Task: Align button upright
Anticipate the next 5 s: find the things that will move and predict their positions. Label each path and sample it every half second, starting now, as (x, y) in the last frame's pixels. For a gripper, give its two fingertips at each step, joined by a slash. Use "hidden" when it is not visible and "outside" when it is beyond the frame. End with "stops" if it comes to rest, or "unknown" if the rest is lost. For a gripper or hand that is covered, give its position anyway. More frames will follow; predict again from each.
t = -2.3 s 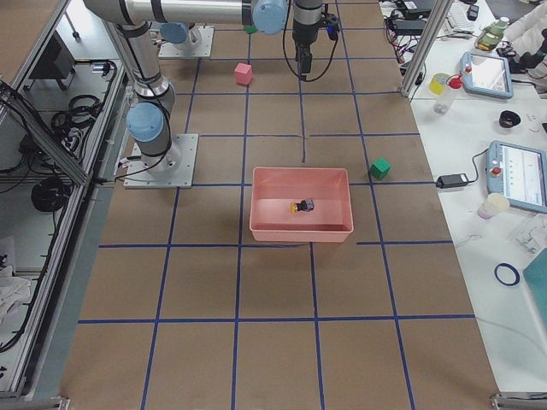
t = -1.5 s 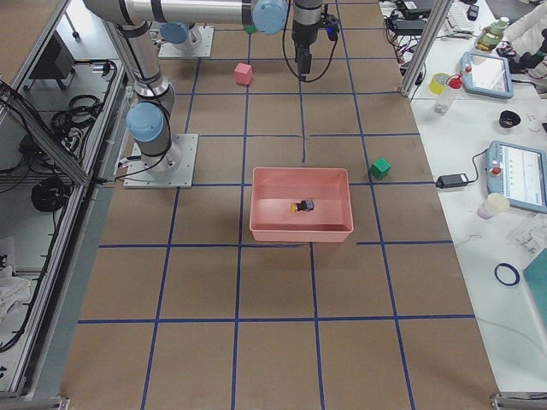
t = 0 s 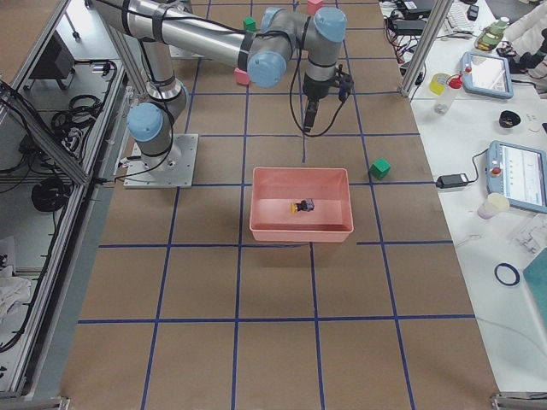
yellow-capped black push button: (303, 206) (303, 206) (303, 206) (303, 206) (303, 206) (304, 204) (306, 203) (307, 201) (317, 169) (328, 132) (332, 102)
robot's right gripper: (310, 110)/(307, 129) (315, 155)/(311, 174) (309, 181)/(306, 201) (306, 193)/(303, 213) (302, 196)/(300, 216) (301, 198)/(299, 216) (300, 204)/(300, 212) (304, 197)/(303, 205) (316, 186)/(316, 194) (329, 141)/(330, 148) (328, 100)/(330, 106)

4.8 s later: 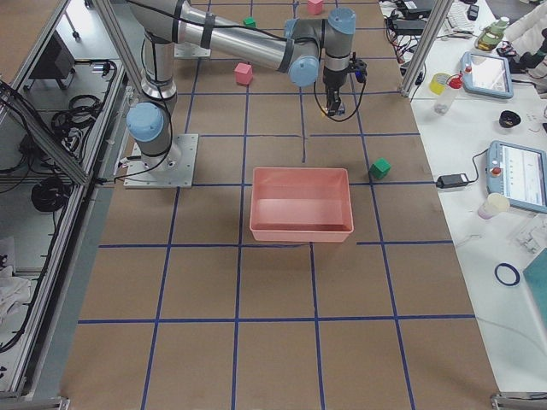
yellow-capped black push button: (335, 109) (328, 91) (323, 88) (319, 87) stops
robot's left gripper: outside outside outside outside outside outside outside outside (293, 8)/(299, 20) (295, 29)/(302, 41) (297, 44)/(302, 57)
robot's right gripper: (329, 110)/(331, 117) (324, 90)/(326, 96) (320, 84)/(322, 90) (317, 84)/(319, 90) (315, 85)/(317, 90) (315, 71)/(320, 85) (317, 67)/(322, 82) (315, 67)/(320, 83) (311, 64)/(317, 79) (306, 65)/(312, 79) (294, 62)/(300, 77)

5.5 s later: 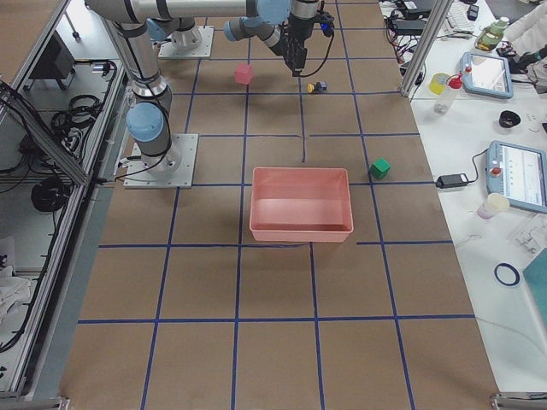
robot's left gripper: (298, 61)/(302, 74) (305, 69)/(307, 84) (305, 73)/(307, 87) (305, 76)/(310, 89) (307, 80)/(312, 92) (310, 80)/(315, 92) (311, 80)/(317, 91) (313, 81)/(318, 91) stops

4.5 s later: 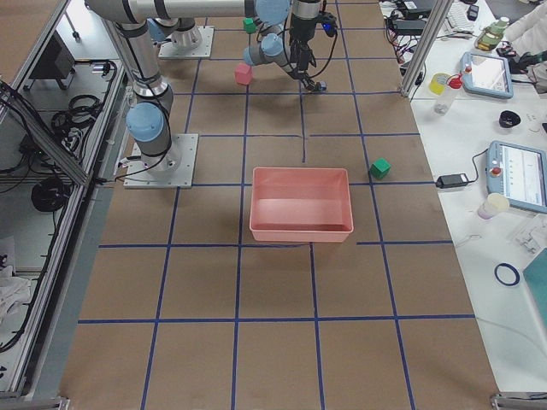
yellow-capped black push button: (317, 87) (317, 87) (317, 87) (316, 87) (316, 87) (316, 87) (316, 87) (317, 85) (318, 84) (321, 80) (324, 73)
robot's left gripper: (314, 84)/(318, 90) (316, 82)/(318, 87) (317, 80)/(319, 84) (320, 76)/(322, 80) (314, 76)/(320, 86) (308, 81)/(314, 92) (308, 83)/(313, 94) (310, 84)/(314, 92) (312, 85)/(315, 91) (318, 78)/(321, 83) (317, 74)/(322, 77)

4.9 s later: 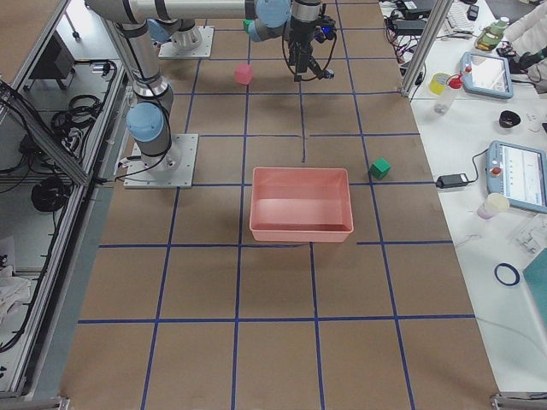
yellow-capped black push button: (326, 73) (314, 76) (307, 79) (304, 81) (303, 83) stops
robot's left gripper: (318, 74)/(322, 77) (309, 75)/(316, 76) (304, 79)/(313, 79) (300, 80)/(310, 79) (298, 82)/(307, 83) (297, 83)/(307, 83) (298, 76)/(317, 76) (307, 59)/(326, 58) (309, 34)/(320, 39) outside/(310, 8) outside
robot's right gripper: (292, 67)/(297, 81) (292, 68)/(297, 82) (292, 68)/(297, 83) (293, 67)/(298, 82) (300, 55)/(306, 71) (301, 52)/(305, 69) (300, 54)/(303, 71) stops

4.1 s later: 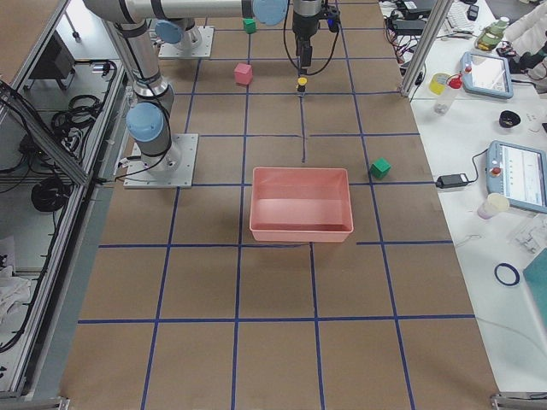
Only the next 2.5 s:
robot's left gripper: (309, 24)/(319, 31) outside/(306, 3) outside outside outside outside

